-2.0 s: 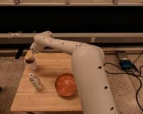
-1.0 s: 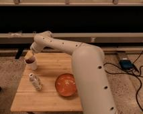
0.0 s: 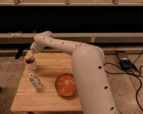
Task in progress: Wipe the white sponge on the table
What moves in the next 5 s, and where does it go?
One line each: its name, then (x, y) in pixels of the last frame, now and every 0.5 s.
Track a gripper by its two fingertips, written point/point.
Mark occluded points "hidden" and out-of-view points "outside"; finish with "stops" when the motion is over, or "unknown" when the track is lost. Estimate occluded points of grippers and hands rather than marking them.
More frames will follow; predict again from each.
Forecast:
robot's right gripper: (25, 60)/(35, 51) (29, 60)/(40, 52) (42, 63)/(53, 55) (55, 67)/(67, 60) (68, 72)/(81, 66) (83, 78)/(96, 73) (91, 80)/(105, 77) (91, 80)/(104, 77) (89, 78)/(102, 75) (89, 75)/(102, 74) (89, 74)/(102, 73)

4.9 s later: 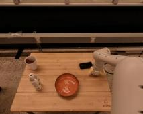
white sponge: (96, 70) (96, 70) (96, 70) (96, 70) (100, 74) (103, 82) (97, 85) (89, 84) (83, 82) (81, 78) (82, 77)
robot's right gripper: (89, 74)/(102, 73) (89, 72)/(102, 72) (88, 72)/(101, 71) (91, 72)/(98, 72) (98, 74)/(99, 74) (102, 82)/(103, 82) (96, 86)/(97, 85) (88, 85)/(88, 85) (82, 82)/(83, 82) (80, 77)/(80, 77) (81, 76)/(82, 76)

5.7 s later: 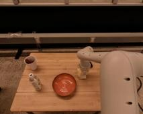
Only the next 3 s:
white sponge: (83, 74) (85, 74) (87, 74) (99, 79) (104, 87) (94, 88) (86, 85)
robot's right gripper: (83, 75)/(84, 75) (86, 75)/(86, 74) (87, 75)/(88, 75) (100, 80)/(101, 79) (105, 86)/(106, 86) (95, 88)/(96, 87) (83, 87)/(89, 83)

